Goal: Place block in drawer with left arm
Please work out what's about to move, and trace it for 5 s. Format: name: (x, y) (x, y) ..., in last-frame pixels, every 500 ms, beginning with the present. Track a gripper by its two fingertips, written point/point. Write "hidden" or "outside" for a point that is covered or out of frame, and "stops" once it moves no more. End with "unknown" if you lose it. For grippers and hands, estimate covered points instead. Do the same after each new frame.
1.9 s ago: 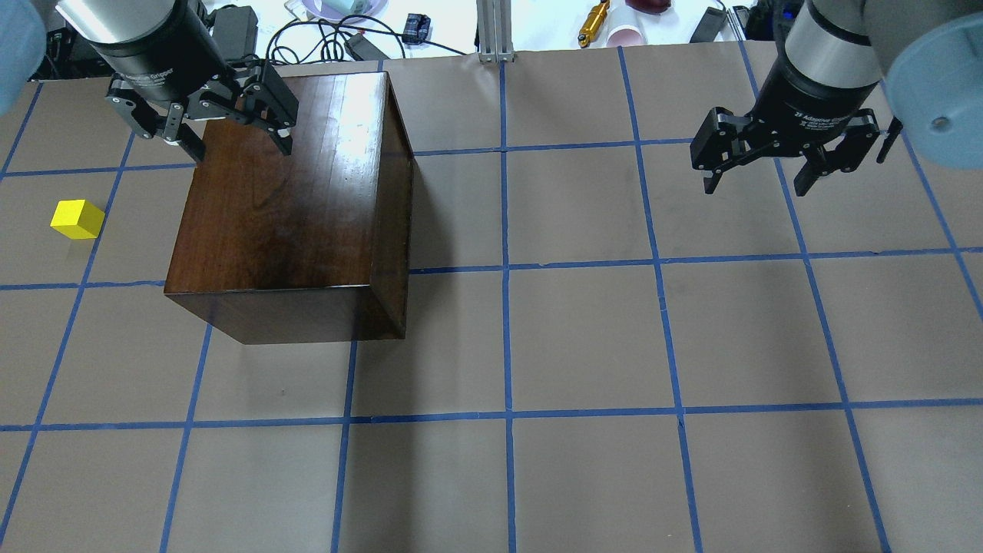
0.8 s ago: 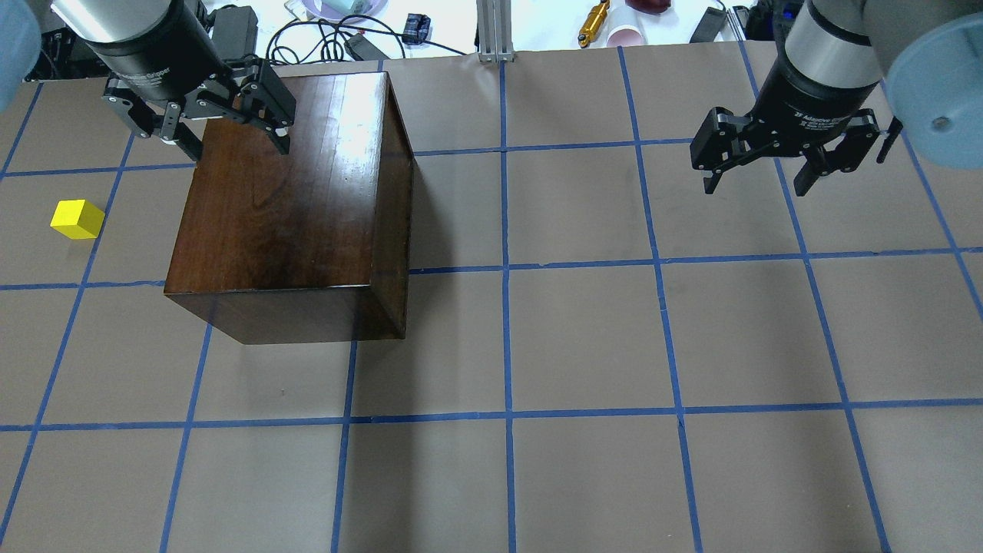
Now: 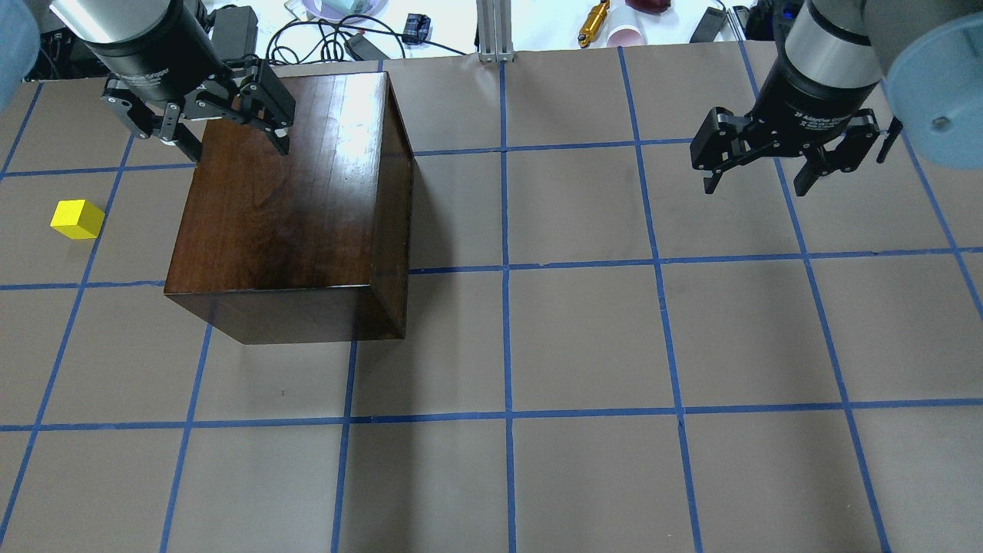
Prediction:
robot's left gripper: (202, 154)/(284, 148) (202, 155)/(283, 148) (180, 154)/(260, 148) (114, 159)/(188, 150) (59, 161)/(121, 149) (44, 180)/(89, 171) (58, 198)/(91, 186) (99, 205)/(123, 188) (137, 212)/(156, 191) (167, 210)/(190, 190) (158, 210)/(188, 196)

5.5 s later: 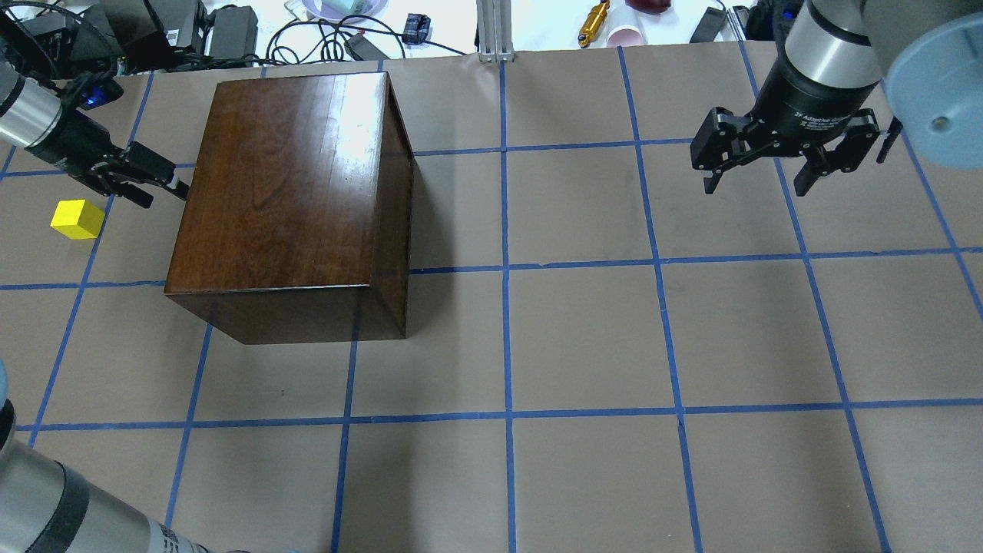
wooden drawer: hidden hidden hidden hidden (255, 206) (248, 206) (235, 206) (218, 207) (201, 208) (187, 211) (177, 211)
robot's left gripper: (155, 205)/(191, 197) (161, 206)/(200, 195) (165, 210)/(204, 199) (172, 216)/(210, 206) (174, 216)/(210, 207) (158, 211)/(195, 204) (141, 213)/(179, 206) (120, 218)/(159, 211) (96, 220)/(137, 214) (77, 225)/(119, 222) (50, 223)/(95, 220)

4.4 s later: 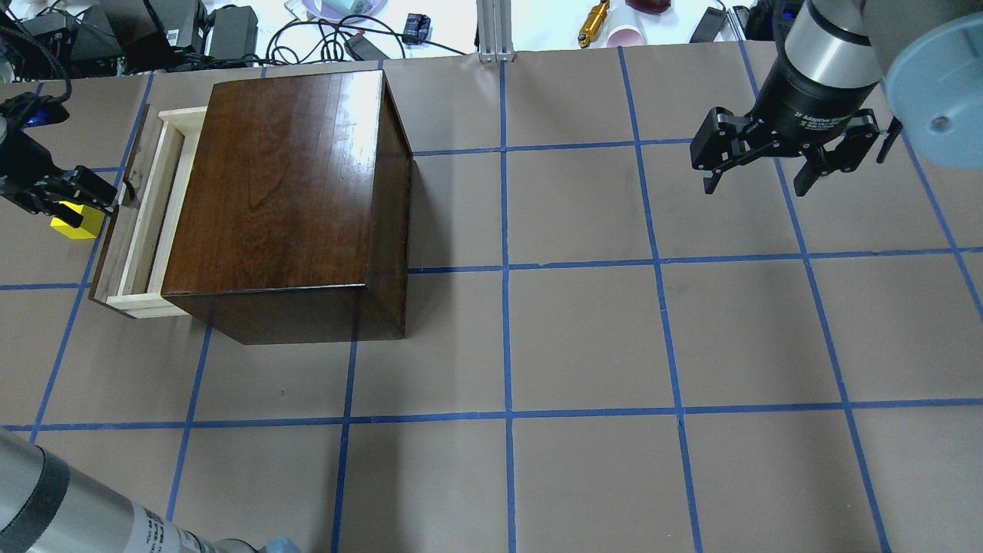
wooden drawer: (189, 210) (180, 211) (170, 212) stops
robot's left gripper: (82, 224)/(124, 220) (57, 223)/(101, 220) (38, 221)/(85, 218) (46, 222)/(92, 218) (14, 206)/(65, 204) outside/(41, 204) outside/(44, 206) (16, 214)/(62, 212) (30, 218)/(75, 216) (39, 219)/(83, 217) (47, 221)/(90, 219)

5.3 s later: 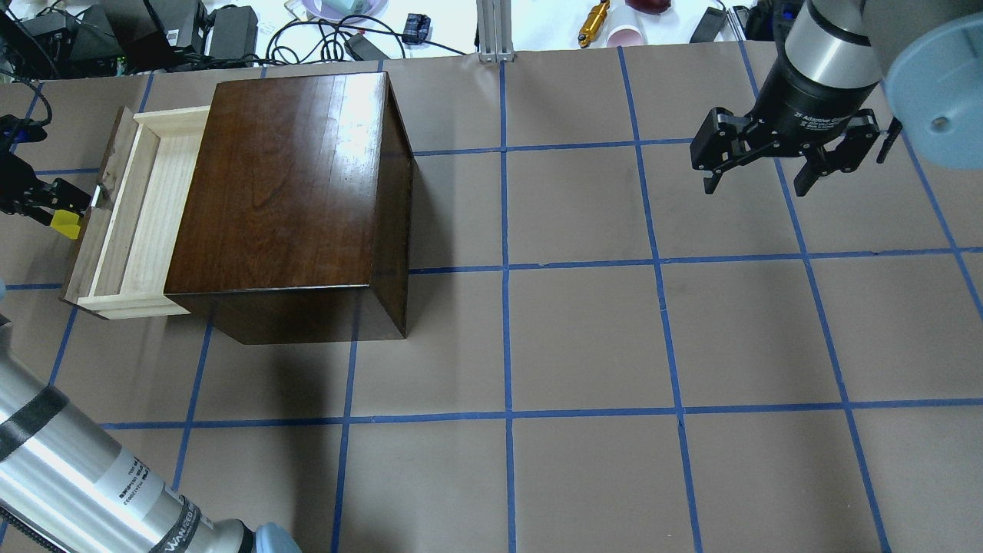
yellow block: (77, 218) (76, 218) (72, 219) (65, 215) (49, 202) (38, 178) (51, 173) (66, 170) (98, 179) (129, 188) (157, 195)
robot's left gripper: (54, 222)/(96, 220) (58, 224)/(99, 222) (69, 225)/(95, 224) (66, 222)/(91, 221) (45, 206)/(71, 205) (31, 181)/(59, 181) (20, 168)/(51, 168) (60, 177)/(92, 175) (113, 185)/(146, 182) (146, 200)/(177, 195) (153, 205)/(184, 201)

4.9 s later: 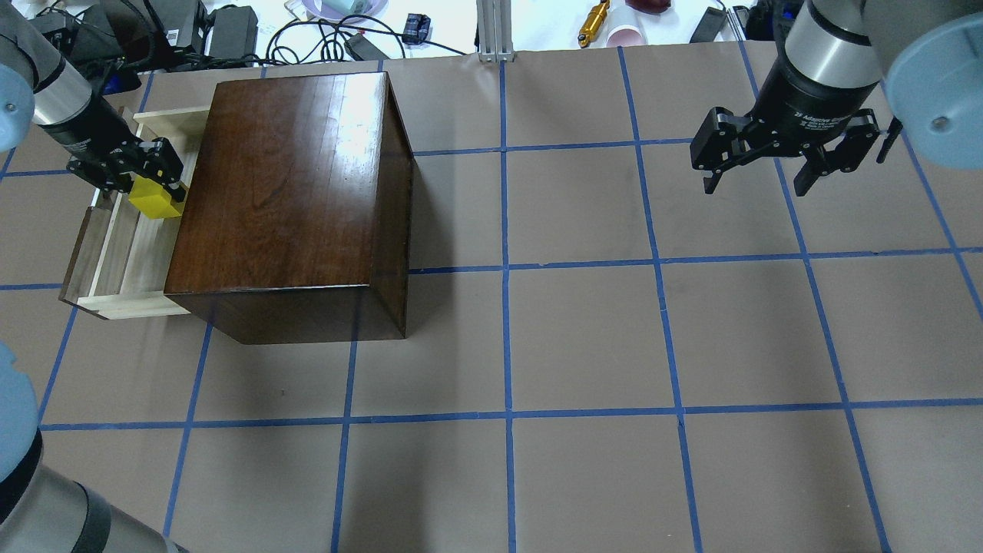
robot's left gripper: (152, 204)/(184, 200) (158, 208)/(189, 204) (139, 203)/(191, 196) (119, 192)/(176, 185) (86, 174)/(149, 166) (75, 161)/(149, 152) (157, 157)/(236, 145) (238, 162)/(316, 157) (222, 150)/(302, 150) stops

